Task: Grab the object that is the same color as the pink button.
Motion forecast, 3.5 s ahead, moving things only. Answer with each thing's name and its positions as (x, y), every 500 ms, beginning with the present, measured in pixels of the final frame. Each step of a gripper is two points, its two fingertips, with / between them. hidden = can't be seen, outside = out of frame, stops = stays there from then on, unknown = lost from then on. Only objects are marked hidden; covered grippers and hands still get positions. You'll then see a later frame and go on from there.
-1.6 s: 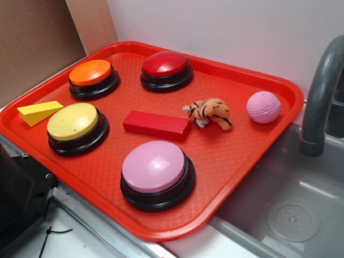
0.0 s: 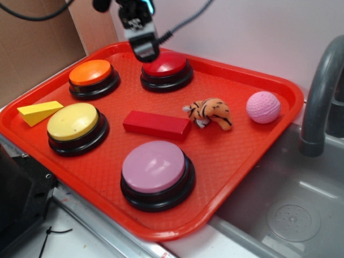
pink golf ball: (263, 107) (263, 107) (263, 107) (263, 107) (263, 109) (260, 105) (232, 73) (195, 40)
robot's right gripper: (152, 19)/(157, 50) (221, 53)/(210, 83) (257, 74)/(243, 100) (261, 92)/(245, 116) (267, 102)/(250, 122) (268, 108)/(257, 119) (251, 94)/(246, 104) (184, 39)/(189, 45)

